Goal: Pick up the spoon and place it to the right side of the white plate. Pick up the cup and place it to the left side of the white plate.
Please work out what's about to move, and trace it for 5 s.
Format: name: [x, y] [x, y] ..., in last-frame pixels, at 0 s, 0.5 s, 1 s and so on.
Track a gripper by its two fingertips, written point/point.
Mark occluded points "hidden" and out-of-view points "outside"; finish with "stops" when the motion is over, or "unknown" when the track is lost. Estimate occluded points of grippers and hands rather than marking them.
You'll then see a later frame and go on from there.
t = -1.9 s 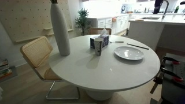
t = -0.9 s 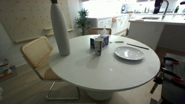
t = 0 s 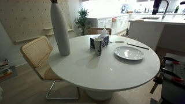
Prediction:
gripper: [155, 13]/[154, 15] [142, 14]/[143, 16] [133, 16]/[135, 17] [127, 21]/[128, 22] [124, 23]/[125, 25] [123, 25]/[124, 27] [122, 29]/[123, 31] [120, 32]/[121, 34] [120, 33]/[121, 35] [120, 36]/[121, 38] [119, 39]/[120, 41]

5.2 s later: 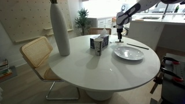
dark-handled spoon: [117, 42] [117, 42] [117, 42] [117, 42] [116, 42] [116, 40] [115, 36] [115, 34] [120, 35] [126, 36] [132, 37]
gripper: [119, 39]/[120, 42] [119, 40]/[120, 42] [118, 41]/[120, 43] [118, 41]/[119, 43] [118, 42]/[118, 42] [118, 42]/[118, 42] [116, 35]/[116, 36] [116, 34]/[116, 35] [122, 34]/[122, 34] [128, 34]/[127, 34] [133, 37]/[132, 38]

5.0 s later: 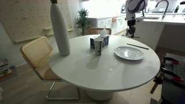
dark-handled spoon: [132, 37] [135, 37] [138, 38] [139, 40] [138, 43] [138, 44] [137, 45] [137, 45] [137, 47] [138, 48] [138, 49]
gripper: [133, 37]/[132, 38] [138, 38]/[138, 38] [141, 38]/[140, 38] [141, 41]/[141, 41] [141, 44]/[141, 44] [140, 46]/[140, 46] [139, 46]/[139, 46] [139, 46]/[139, 47] [140, 48]/[139, 48] [140, 47]/[139, 48] [140, 45]/[138, 48]

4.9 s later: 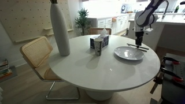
gripper: [140, 46]/[138, 48] [138, 38]/[136, 41] [135, 30]/[134, 33] [134, 33]/[134, 38] [132, 35]/[134, 41] [126, 29]/[128, 35] [117, 26]/[119, 31] [109, 24]/[112, 28] [104, 29]/[108, 32] [103, 35]/[107, 37] [102, 37]/[107, 39]

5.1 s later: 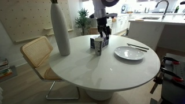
patterned paper cup: [99, 47] [99, 47] [99, 47] [99, 47] [99, 46] [99, 46] [97, 47] [98, 48] [109, 48] [121, 48] [125, 53]
gripper: [102, 37]/[107, 40] [101, 38]/[107, 40] [101, 39]/[108, 40] [100, 43]/[106, 44] [100, 44]/[102, 44] [100, 42]/[101, 42] [99, 42]/[99, 43] [97, 48]/[97, 48] [109, 46]/[109, 46] [123, 47]/[123, 48] [126, 51]/[126, 52]

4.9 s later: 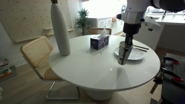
patterned paper cup: [125, 53] [123, 52] [120, 51] [116, 51] [117, 51] [118, 52] [118, 54] [118, 55] stops
gripper: [126, 51]/[126, 51] [125, 51]/[125, 51] [120, 47]/[120, 47] [116, 48]/[116, 48] [116, 48]/[116, 48] [117, 49]/[117, 49] [117, 51]/[117, 51] [118, 50]/[117, 53] [118, 47]/[116, 53] [117, 44]/[115, 50] [117, 30]/[114, 35]

